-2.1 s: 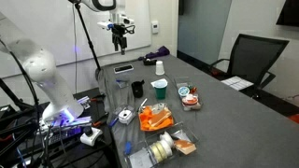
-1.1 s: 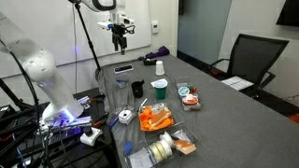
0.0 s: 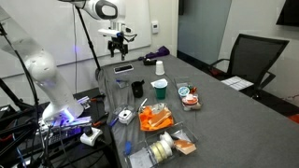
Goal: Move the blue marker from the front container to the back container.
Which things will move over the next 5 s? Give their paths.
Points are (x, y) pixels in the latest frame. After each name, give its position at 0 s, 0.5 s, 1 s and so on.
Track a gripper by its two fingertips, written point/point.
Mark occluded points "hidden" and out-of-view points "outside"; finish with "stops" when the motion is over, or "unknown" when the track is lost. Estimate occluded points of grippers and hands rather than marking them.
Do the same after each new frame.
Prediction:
blue marker: (123, 81) (123, 81) (123, 81) (123, 81) (123, 81) (123, 81) (123, 81) (123, 79) (122, 74) (121, 68) (125, 61)
gripper: (123, 60)/(113, 57) (125, 67)/(114, 65) (126, 73)/(115, 71) (126, 74)/(115, 72) (124, 77)/(114, 75) (123, 81)/(113, 78) (122, 83)/(114, 79) (119, 83)/(116, 82) (118, 83)/(116, 82) (115, 73)/(113, 72) (120, 62)/(118, 61)

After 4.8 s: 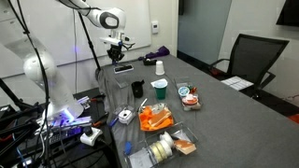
blue marker: (120, 64) (132, 57) (136, 56) (140, 55) (143, 54) (153, 57) (164, 61) (170, 67) (176, 72) (180, 77) (180, 81)
gripper: (116, 66)/(114, 65) (126, 58)/(125, 57) (131, 55)/(130, 53) (131, 54)/(130, 53) (137, 54)/(136, 53) (146, 56)/(145, 55) (156, 60)/(156, 58) (163, 64)/(164, 63) (169, 68)/(169, 67) (173, 73)/(174, 72) (174, 75)/(175, 74)

